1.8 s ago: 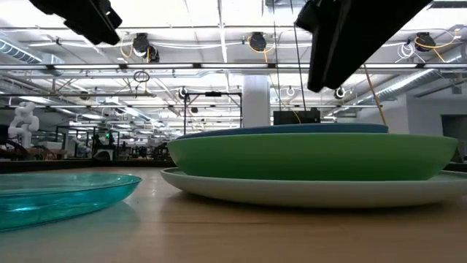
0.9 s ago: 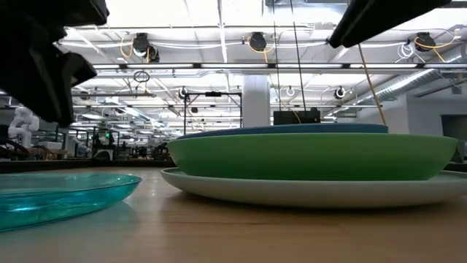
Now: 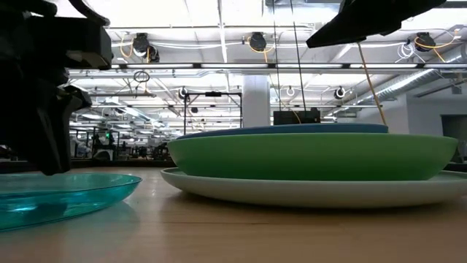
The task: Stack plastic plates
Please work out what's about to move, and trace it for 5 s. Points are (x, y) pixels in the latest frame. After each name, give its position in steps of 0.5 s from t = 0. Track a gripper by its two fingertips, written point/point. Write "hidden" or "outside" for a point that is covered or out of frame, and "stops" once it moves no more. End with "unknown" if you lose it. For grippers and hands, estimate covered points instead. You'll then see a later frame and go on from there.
translucent teal plate: (50, 197) (51, 196) (46, 193) (56, 164) (129, 116) (237, 66) (233, 105) hidden hidden hidden hidden
blue plate: (283, 139) (283, 139) (283, 139) (283, 139) (283, 139) (283, 139) (283, 139) (283, 139) (283, 139) (267, 139) (201, 147)
deep green plate: (312, 157) (312, 157) (312, 157) (312, 157) (312, 157) (312, 157) (312, 157) (312, 157) (312, 157) (292, 157) (209, 158)
wide off-white plate: (320, 187) (320, 187) (320, 187) (320, 187) (320, 187) (320, 187) (320, 187) (320, 187) (320, 187) (299, 186) (210, 174)
robot's left gripper: (66, 172)/(55, 174) (63, 183)/(52, 186) (59, 184)/(56, 185) (71, 143)/(71, 143) (135, 56)/(135, 56) (205, 66)/(205, 65) (212, 78)/(213, 76) (217, 79)/(224, 66) (190, 56)/(192, 42) (176, 25)/(175, 9) (163, 30)/(161, 18)
robot's right gripper: (314, 40)/(310, 43) (314, 40)/(310, 44) (315, 39)/(311, 43) (315, 39)/(311, 43) (311, 38)/(308, 43) (313, 42)/(309, 46) (311, 44)/(308, 48) (311, 44)/(308, 49) outside/(454, 22) outside (274, 161)/(276, 162)

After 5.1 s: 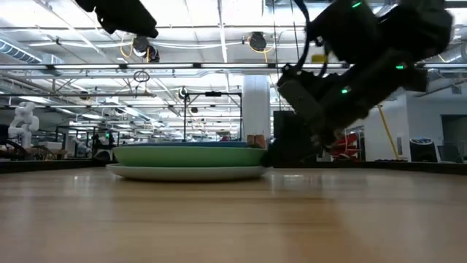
robot's left gripper: (159, 35)/(156, 26) (144, 53)/(135, 50) (124, 48)/(116, 42) (104, 38)/(94, 29) (105, 67)/(93, 58) (106, 69)/(95, 62) stops
robot's right gripper: (266, 161)/(267, 161) (252, 106)/(252, 106) (297, 88)/(297, 88) (346, 78)/(346, 78) (375, 71)/(375, 71) stops

